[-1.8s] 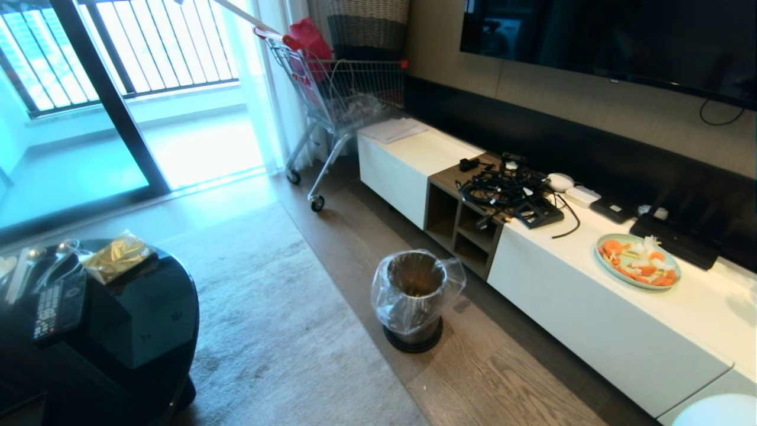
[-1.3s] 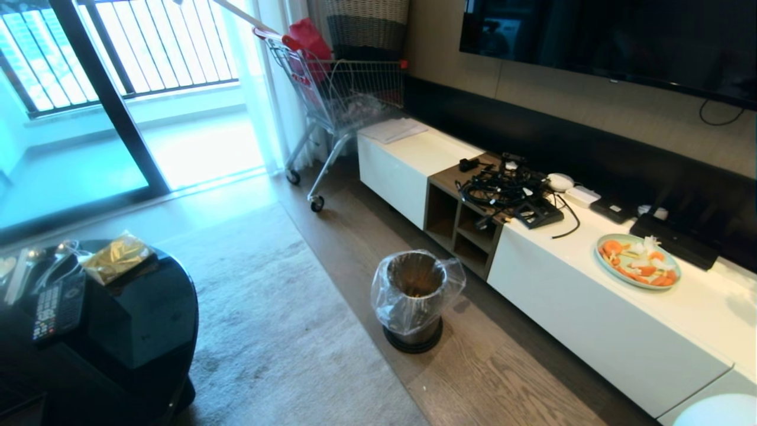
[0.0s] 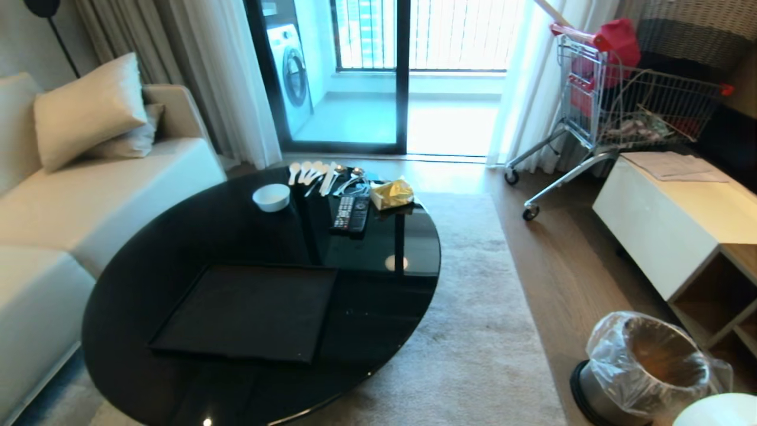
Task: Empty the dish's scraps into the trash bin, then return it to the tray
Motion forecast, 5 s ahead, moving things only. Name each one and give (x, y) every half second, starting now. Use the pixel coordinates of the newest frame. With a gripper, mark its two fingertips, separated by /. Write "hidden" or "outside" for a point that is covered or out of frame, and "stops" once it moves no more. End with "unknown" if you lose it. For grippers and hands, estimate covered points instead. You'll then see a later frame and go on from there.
white bowl: (727, 425) (727, 425) (727, 425) (727, 425) (727, 425) (727, 425) (727, 425) (725, 423) (662, 390) (577, 355) (510, 347)
robot's right gripper: outside outside outside outside outside outside outside outside (722, 342)/(724, 340) (565, 313)/(566, 311) (470, 322)/(472, 321)

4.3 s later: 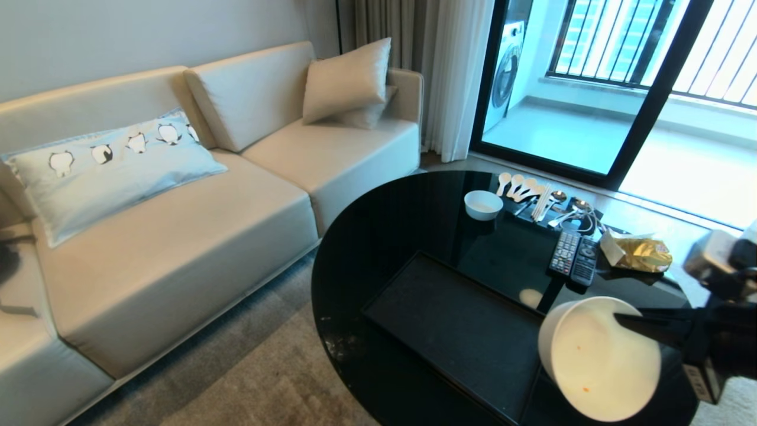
white bowl: (600, 357) (532, 349) (465, 341) (412, 329) (432, 306) (459, 305) (469, 315) stops
robot's right gripper: (613, 315)/(614, 312) (494, 320)/(495, 319) (446, 328)/(447, 328) (435, 326)/(437, 326) (459, 302)/(461, 302) (486, 314)/(488, 314) (494, 318)/(497, 319) (482, 305)/(511, 312) (489, 265)/(533, 270) (530, 238)/(577, 234) (619, 260)/(621, 259)

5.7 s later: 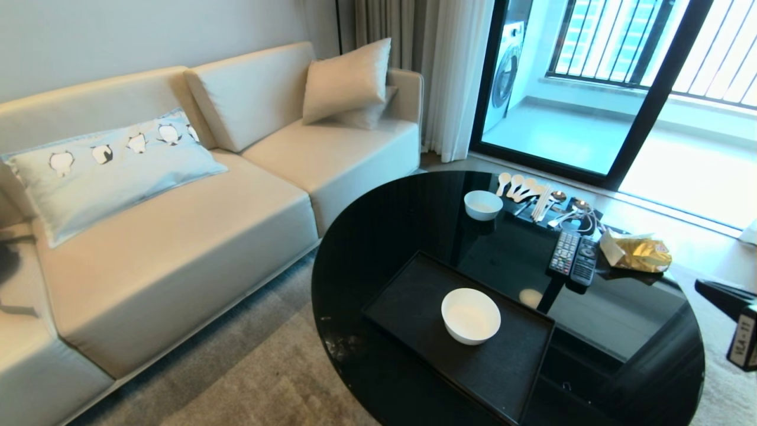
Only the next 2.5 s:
robot's right gripper: (695, 283)/(696, 282) (725, 334)/(727, 334) outside outside outside outside

